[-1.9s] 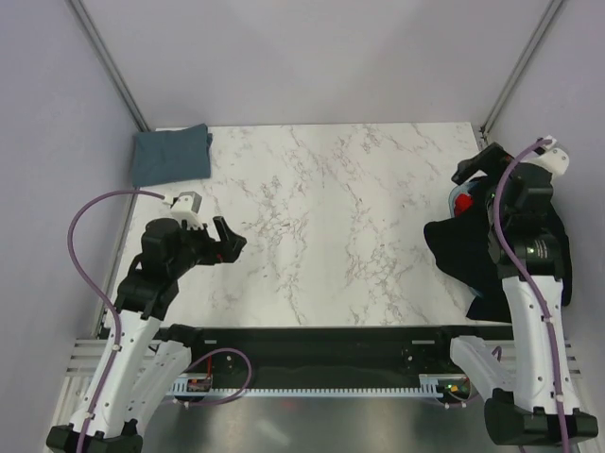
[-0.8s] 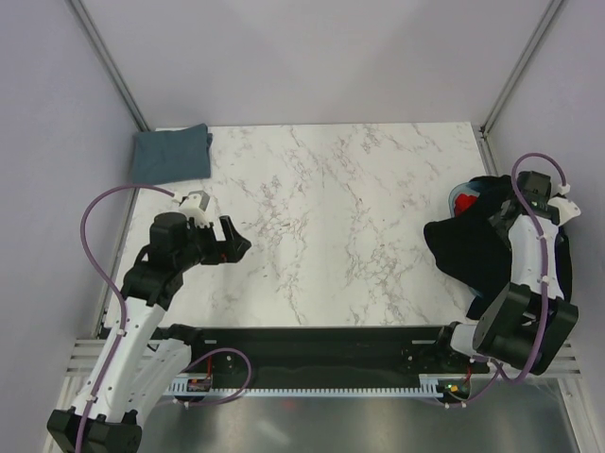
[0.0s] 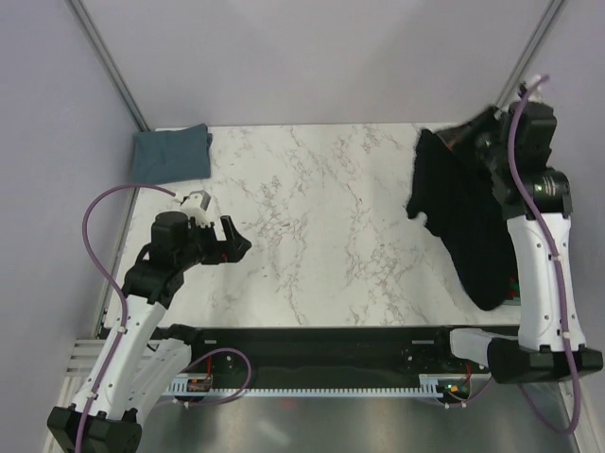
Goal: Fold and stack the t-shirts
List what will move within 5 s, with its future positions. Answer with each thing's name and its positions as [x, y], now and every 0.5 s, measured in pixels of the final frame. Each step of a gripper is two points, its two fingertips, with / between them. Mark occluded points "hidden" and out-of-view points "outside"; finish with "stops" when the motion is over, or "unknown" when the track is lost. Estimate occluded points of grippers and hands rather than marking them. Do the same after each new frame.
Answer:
black t-shirt: [470, 217] [327, 153] [329, 219] [331, 260] [332, 259] [338, 264] [342, 269] [335, 262] [317, 248] [316, 233] [319, 230]
robot's left gripper: [221, 244]/[249, 243] [219, 243]/[247, 241] [218, 243]/[247, 241] [222, 247]/[248, 243] [211, 243]/[239, 239] [213, 242]/[240, 236] [254, 247]/[274, 237] [275, 223]/[275, 223] [192, 191]/[192, 191] [200, 206]/[206, 198] [214, 220]/[228, 212]
robot's right gripper: [445, 134]/[445, 134] [405, 111]/[428, 129] [395, 205]/[422, 222] [298, 271]/[328, 268] [278, 272]/[279, 272] [340, 301]/[340, 301] [369, 315]/[369, 315] [370, 307]/[370, 307] [388, 236]/[388, 236] [409, 174]/[409, 174] [410, 208]/[410, 208]

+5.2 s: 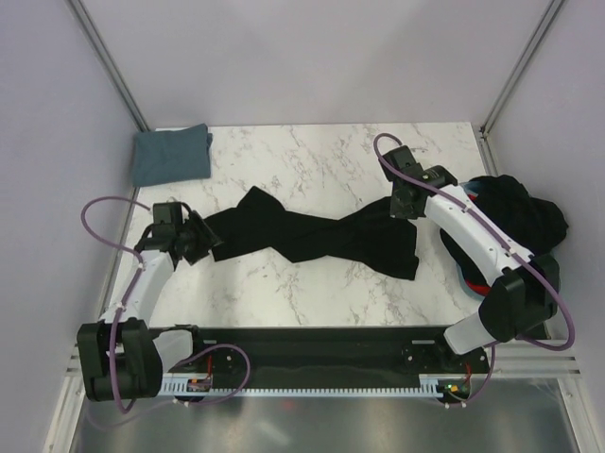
black t-shirt: [316, 233] [316, 233] [316, 233] [317, 232] [317, 216] [322, 202] [333, 226] [300, 242] [311, 242] [310, 240] [311, 236]
robot's left gripper: [208, 252]/[221, 240] [212, 258]/[221, 248] [217, 255]/[224, 248] [220, 240]/[220, 240] [188, 177]/[188, 177] [109, 127]/[109, 127] [70, 101]/[70, 101] [184, 137]/[188, 134] [189, 194]/[207, 178] [204, 240]/[219, 225] [211, 251]/[222, 234]
robot's right gripper: [406, 215]/[406, 215] [404, 225]/[404, 225] [404, 228]/[404, 228] [405, 228]/[405, 228] [422, 166]/[422, 166] [516, 143]/[516, 143] outside [384, 80]/[402, 81] [378, 147]/[410, 148] [373, 199]/[401, 206] [371, 165]/[396, 173]

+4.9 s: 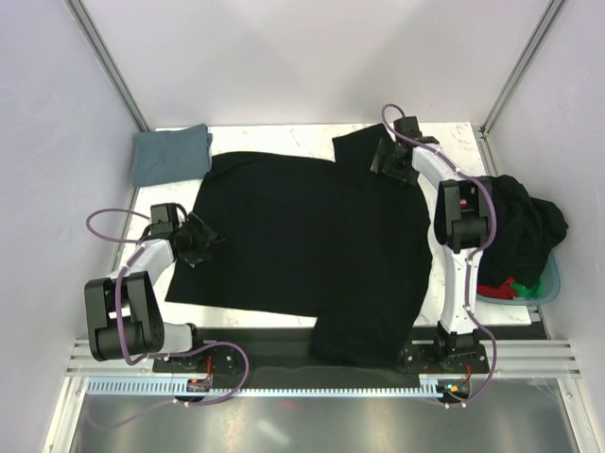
black t-shirt: [310, 240] [314, 226] [316, 223] [316, 223] [316, 223] [316, 223] [316, 222] [317, 221] [316, 220] [314, 216] [310, 199]
robot's left gripper: [210, 254]/[222, 238] [216, 245]/[227, 228] [191, 236]/[202, 220] [204, 289]/[213, 275] [202, 302]/[220, 278] [204, 304]/[217, 286] [207, 273]/[207, 273] [198, 268]/[198, 268] [200, 268]/[200, 268] [204, 259]/[204, 259] [201, 228]/[201, 228]
robot's right gripper: [375, 175]/[400, 183] [362, 141]/[385, 150] [364, 122]/[387, 132] [381, 186]/[406, 200] [390, 221]/[417, 235] [389, 238]/[419, 252] [360, 288]/[392, 295] [371, 330]/[394, 331] [379, 328]/[379, 328] [376, 297]/[376, 297] [382, 238]/[382, 238]

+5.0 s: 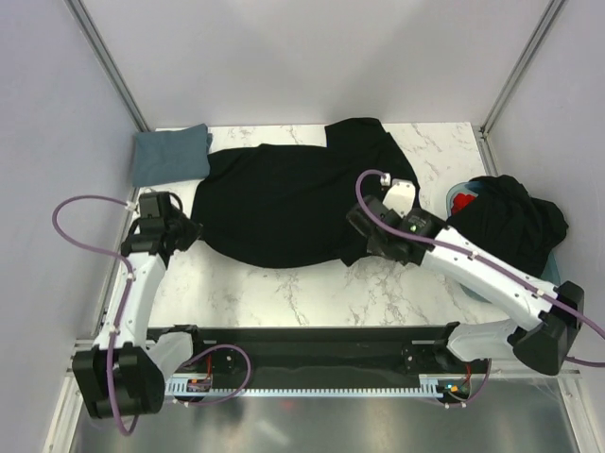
black t-shirt: [310, 199] [312, 194] [312, 190] [312, 190] [312, 190] [311, 190] [310, 176] [320, 217] [321, 222] stops
robot's left gripper: [201, 230]/[201, 230] [205, 215]/[205, 215] [200, 212]/[214, 196] [194, 249]/[210, 227] [198, 255]/[210, 233] [201, 239]/[206, 226] [192, 195]/[192, 195] [200, 249]/[200, 247] [198, 260]/[207, 233] [193, 252]/[211, 230] [194, 252]/[212, 231]
robot's right gripper: [381, 242]/[381, 242] [389, 197]/[389, 197] [382, 160]/[409, 163] [394, 232]/[421, 240] [404, 234]/[428, 244] [410, 236]/[414, 238] [414, 200]/[414, 200] [419, 271]/[419, 271] [402, 244]/[428, 262] [365, 158]/[392, 166] [369, 135]/[392, 144]

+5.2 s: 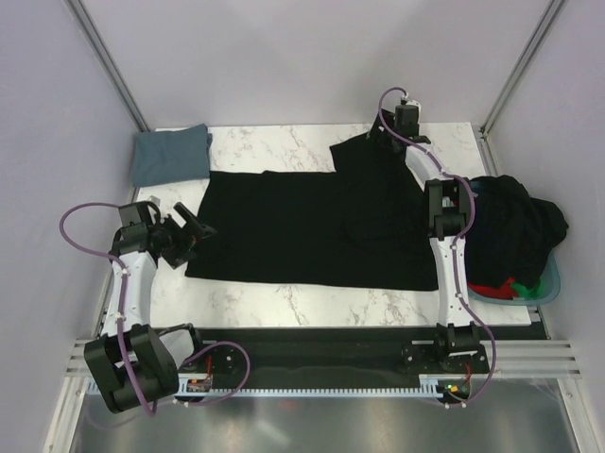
black t-shirt: [321, 225] [321, 225] [321, 225] [321, 225] [319, 228] [314, 233] [314, 234] [314, 234] [316, 233] [317, 236] [317, 244]
robot's left gripper: [196, 252]/[214, 231] [199, 252]/[218, 232] [199, 252]/[218, 232] [197, 250]/[217, 229] [194, 167]/[213, 150] [215, 170]/[234, 158] [212, 177]/[233, 167] [215, 176]/[228, 170] [223, 174]/[223, 174] [207, 178]/[207, 178] [199, 208]/[199, 208]
robot's right gripper: [369, 135]/[392, 143] [363, 130]/[380, 135] [368, 138]/[368, 138] [372, 135]/[372, 135] [357, 158]/[357, 158] [358, 197]/[358, 197] [363, 211]/[363, 211] [368, 223]/[368, 223] [379, 194]/[379, 194] [397, 187]/[397, 187] [403, 213]/[403, 213]

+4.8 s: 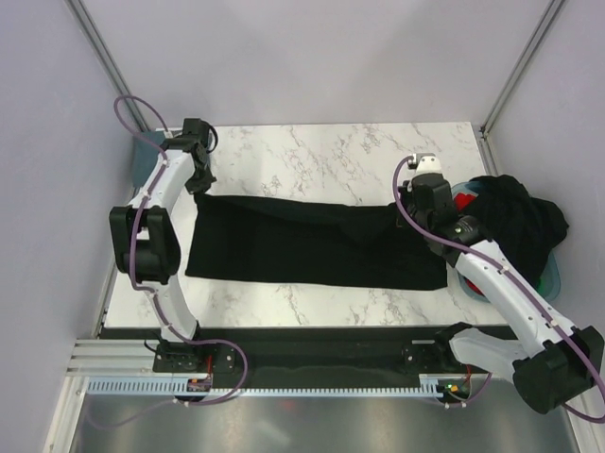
black t-shirt: [317, 243] [317, 248] [317, 248] [317, 240] [314, 227] [319, 234] [319, 234] [319, 234] [319, 234] [318, 231] [316, 227]
robot's left gripper: [201, 194]/[201, 194] [181, 240]/[204, 227] [201, 231]/[225, 218] [229, 254]/[254, 246] [290, 285]/[315, 281] [342, 298]/[366, 294] [302, 271]/[330, 270] [262, 310]/[288, 308] [270, 323]/[292, 320] [286, 324]/[293, 322] [287, 315]/[287, 315]
robot's right gripper: [400, 207]/[400, 207] [395, 236]/[426, 242] [368, 240]/[396, 250] [370, 231]/[394, 247] [332, 161]/[352, 176] [316, 146]/[330, 161] [322, 133]/[338, 147] [336, 242]/[364, 248] [358, 321]/[379, 324] [354, 327]/[362, 328] [357, 319]/[357, 319]

